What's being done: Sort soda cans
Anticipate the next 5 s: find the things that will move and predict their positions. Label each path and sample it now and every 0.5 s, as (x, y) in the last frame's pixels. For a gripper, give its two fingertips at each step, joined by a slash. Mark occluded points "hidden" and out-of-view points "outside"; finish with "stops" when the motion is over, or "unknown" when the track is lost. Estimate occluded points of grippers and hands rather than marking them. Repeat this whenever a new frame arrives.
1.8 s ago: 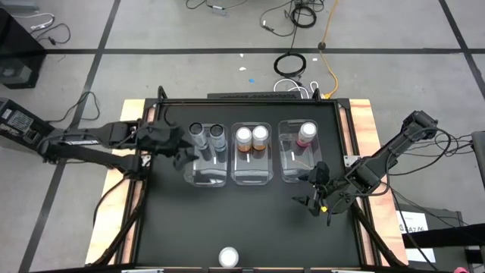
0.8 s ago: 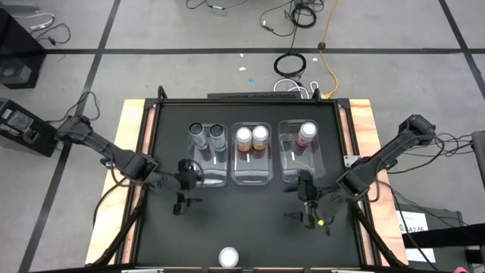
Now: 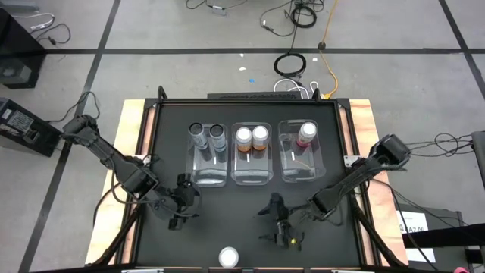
pink can with white top: (229, 257) (229, 257) (229, 257) (229, 257) (228, 255) (227, 248) (226, 240) (246, 198) (272, 167) (290, 150) (294, 143)
robot's left gripper: (202, 197)/(199, 217) (201, 198)/(198, 217) (201, 198)/(198, 217) (200, 200)/(196, 220) (199, 200)/(196, 220) (199, 200)/(196, 220) (200, 199)/(197, 219) (203, 197)/(201, 216) (203, 193)/(202, 213) (207, 181)/(209, 200) (208, 176)/(211, 195)
robot's right gripper: (260, 236)/(259, 214) (240, 259)/(237, 236) (233, 266)/(230, 242) (230, 266)/(226, 242) (227, 264)/(223, 240) (226, 261)/(223, 244) (225, 249)/(223, 232) (239, 201)/(247, 187) (266, 167)/(279, 161) (283, 145)/(298, 143) (288, 143)/(301, 141)

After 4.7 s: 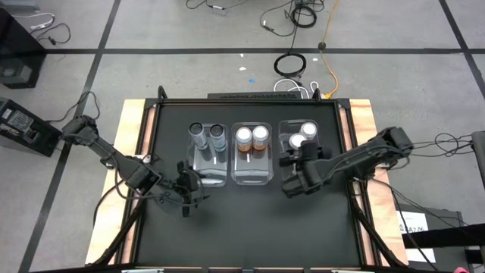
pink can with white top: (296, 146) (292, 141) (289, 137) stops
robot's right gripper: (290, 143)/(304, 142) (286, 139)/(299, 137) (282, 134)/(295, 131) (280, 134)/(293, 131) (280, 133)/(295, 130) (280, 133)/(295, 130) (280, 133)/(295, 130) (280, 133)/(295, 129) stops

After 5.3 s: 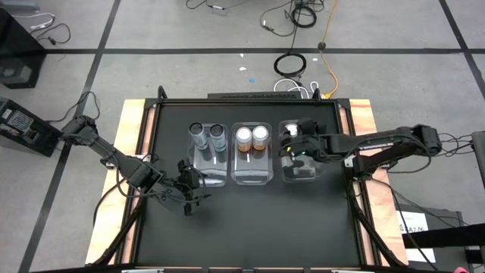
robot's left gripper: (208, 177)/(211, 196) (208, 177)/(210, 196) (208, 179)/(209, 198) (210, 180)/(211, 199) (211, 181)/(212, 197) (211, 183)/(212, 194) (212, 180)/(213, 191) (217, 182)/(217, 192) (204, 157)/(204, 167) (195, 148)/(195, 157) (194, 149)/(195, 158)
robot's right gripper: (283, 126)/(299, 121) (279, 135)/(289, 126) (280, 170)/(282, 158) (280, 169)/(282, 158) (277, 172)/(279, 160) (276, 170)/(277, 165) (278, 170)/(278, 165) (283, 175)/(283, 169) (289, 168)/(289, 162) (296, 163)/(296, 157) (300, 162)/(299, 155)

